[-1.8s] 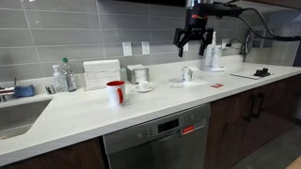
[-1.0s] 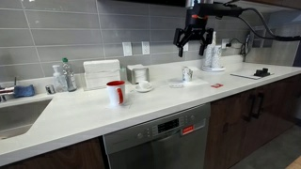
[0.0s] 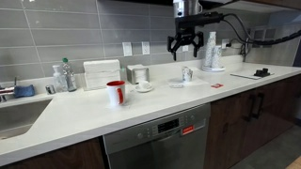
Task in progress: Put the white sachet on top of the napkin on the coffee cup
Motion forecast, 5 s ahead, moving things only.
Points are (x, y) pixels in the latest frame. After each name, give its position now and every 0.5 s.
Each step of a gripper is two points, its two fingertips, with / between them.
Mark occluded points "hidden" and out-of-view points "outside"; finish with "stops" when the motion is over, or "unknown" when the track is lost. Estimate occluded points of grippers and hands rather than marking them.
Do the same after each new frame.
gripper: (194, 57)/(176, 60) (188, 66)/(173, 71) (183, 74)/(170, 78) (179, 80)/(166, 83) (179, 80)/(166, 83) (178, 82)/(165, 84) (177, 84)/(165, 87) (177, 84)/(165, 86) (177, 85)/(167, 86) (174, 85)/(168, 86) (174, 86)/(171, 86)

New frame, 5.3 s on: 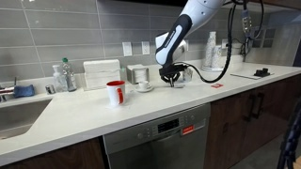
white sachet: (177, 86) (176, 86) (176, 85) (174, 82) (174, 77) (177, 72) (180, 66) (183, 60) (185, 56) (187, 54) (190, 53)
gripper: (173, 86)/(172, 86) (173, 86)/(173, 86) (171, 83)/(171, 83) (172, 77)/(172, 77) (175, 71)/(175, 71) (177, 68)/(177, 68) (180, 62)/(180, 62) (184, 54)/(184, 54) (187, 49)/(186, 49) (187, 49)/(187, 49) (192, 47)/(192, 47)

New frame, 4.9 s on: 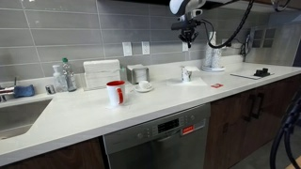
white sachet: (190, 53) (190, 55) (191, 56) (191, 56) (190, 58) (189, 60) (189, 61) (186, 62) (186, 63) stops
gripper: (190, 47)/(190, 48) (193, 47)/(192, 47) (191, 49)/(190, 49) (191, 50)/(191, 50) (190, 53)/(190, 53) (188, 53)/(188, 53) (186, 56)/(186, 56) (183, 58)/(183, 58) (179, 61)/(179, 61) (179, 63)/(179, 63) (179, 64)/(179, 64)

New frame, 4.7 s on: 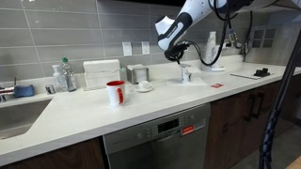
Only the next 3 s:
gripper: (179, 63)/(179, 63) (180, 64)/(179, 64) (181, 60)/(175, 63) (184, 57)/(173, 61) (189, 51)/(176, 56) (187, 46)/(174, 49) (189, 45)/(175, 48)

